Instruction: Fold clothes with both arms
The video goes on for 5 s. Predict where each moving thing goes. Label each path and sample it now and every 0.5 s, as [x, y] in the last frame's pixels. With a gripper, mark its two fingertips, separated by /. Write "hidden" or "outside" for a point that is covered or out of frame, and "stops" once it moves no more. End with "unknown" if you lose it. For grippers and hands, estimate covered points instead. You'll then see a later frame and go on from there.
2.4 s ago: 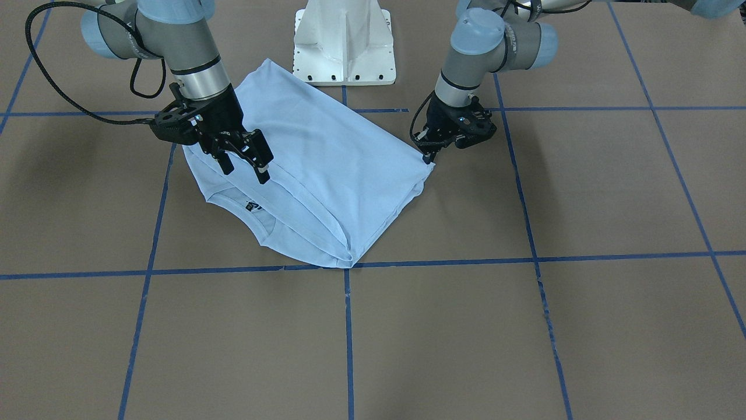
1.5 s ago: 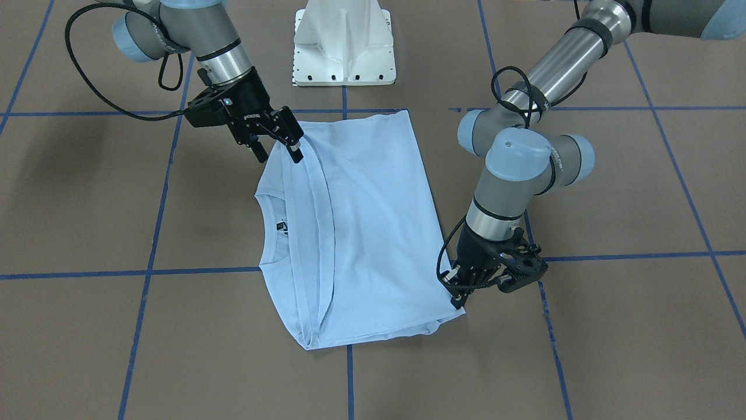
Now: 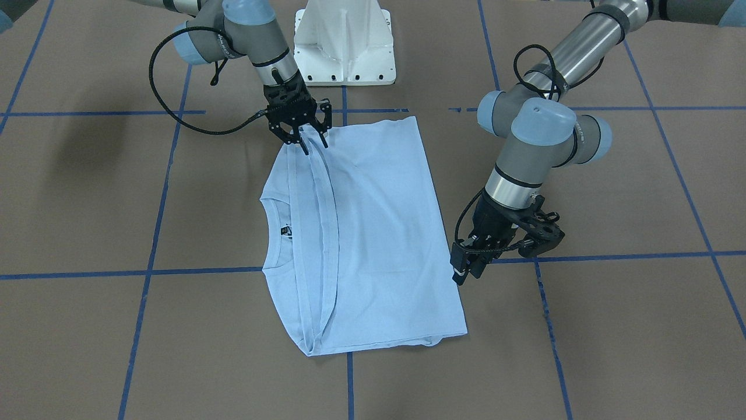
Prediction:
robot's left gripper: [473, 277]/[457, 283] [479, 279]/[463, 286] [480, 282]/[465, 289] [475, 281]/[459, 287] [473, 278]/[457, 284] [464, 271]/[448, 276] [461, 268]/[444, 273] [461, 268]/[444, 272] [461, 267]/[444, 272] [455, 258]/[438, 262] [407, 179]/[389, 180]
robot's right gripper: [326, 148]/[308, 155] [315, 155]/[315, 156] [297, 156]/[297, 156] [279, 158]/[279, 158] [291, 147]/[275, 152] [298, 144]/[271, 145] [298, 144]/[274, 141] [295, 147]/[272, 143] [290, 148]/[279, 146] [287, 143]/[286, 143] [295, 130]/[294, 129]

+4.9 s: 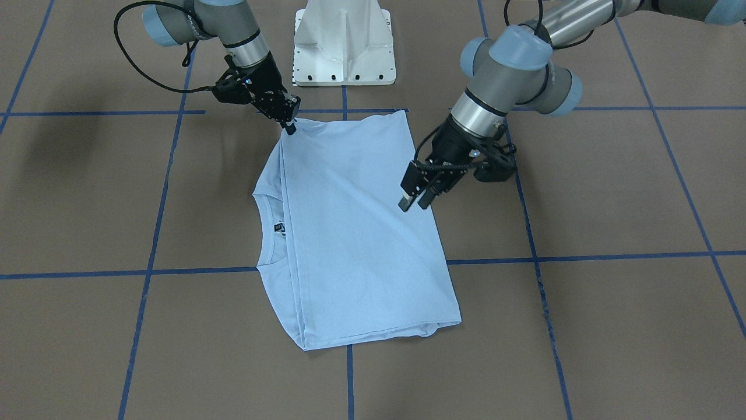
light blue T-shirt: [353, 233] [351, 228] [350, 226] [350, 226] [350, 226] [350, 226] [350, 226] [349, 225] [339, 203] [333, 197] [334, 216]
robot's left gripper: [417, 204]/[400, 206] [403, 134]/[382, 139] [410, 109]/[391, 118] [415, 111]/[397, 121] [413, 112]/[398, 120] [413, 111]/[398, 119] [411, 114]/[401, 119] [402, 109]/[401, 110] [393, 94]/[392, 95] [390, 100]/[390, 100] [412, 150]/[411, 150]
robot's right gripper: [293, 134]/[292, 134] [297, 124]/[295, 124] [296, 123]/[295, 123] [296, 123]/[295, 123] [296, 124]/[295, 123] [297, 123]/[296, 123] [297, 122]/[296, 122] [294, 118]/[293, 118] [286, 91]/[285, 91] [282, 98]/[281, 98] [285, 155]/[283, 155]

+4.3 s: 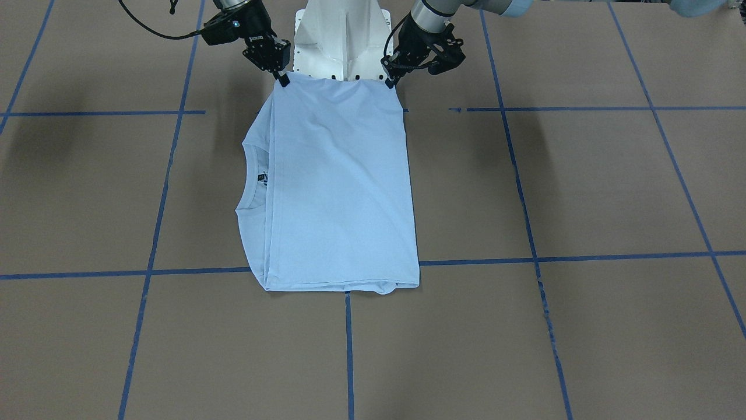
light blue T-shirt: [332, 189] [333, 208] [334, 228] [335, 236] [335, 238] [335, 239] [335, 239] stops
robot's left gripper: [389, 88]/[388, 89] [400, 128]/[400, 128] [421, 185]/[420, 185] [426, 243]/[425, 243] [441, 285]/[431, 288] [487, 298]/[447, 306] [510, 283]/[468, 284] [517, 279]/[475, 279] [515, 278]/[473, 279] [514, 278]/[473, 278] [546, 281]/[501, 276]
robot's right gripper: [286, 88]/[285, 88] [281, 127]/[280, 127] [281, 201]/[279, 200] [288, 255]/[286, 255] [283, 290]/[272, 288] [238, 333]/[193, 329] [281, 300]/[240, 297] [321, 255]/[314, 255] [319, 280]/[319, 280] [272, 347]/[272, 347] [144, 370]/[144, 370]

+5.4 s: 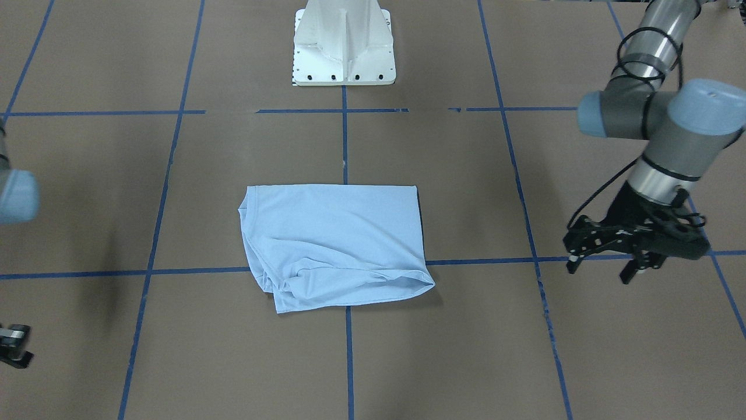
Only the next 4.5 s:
robot's left gripper: [671, 276]/[619, 264] outside outside outside outside outside stops

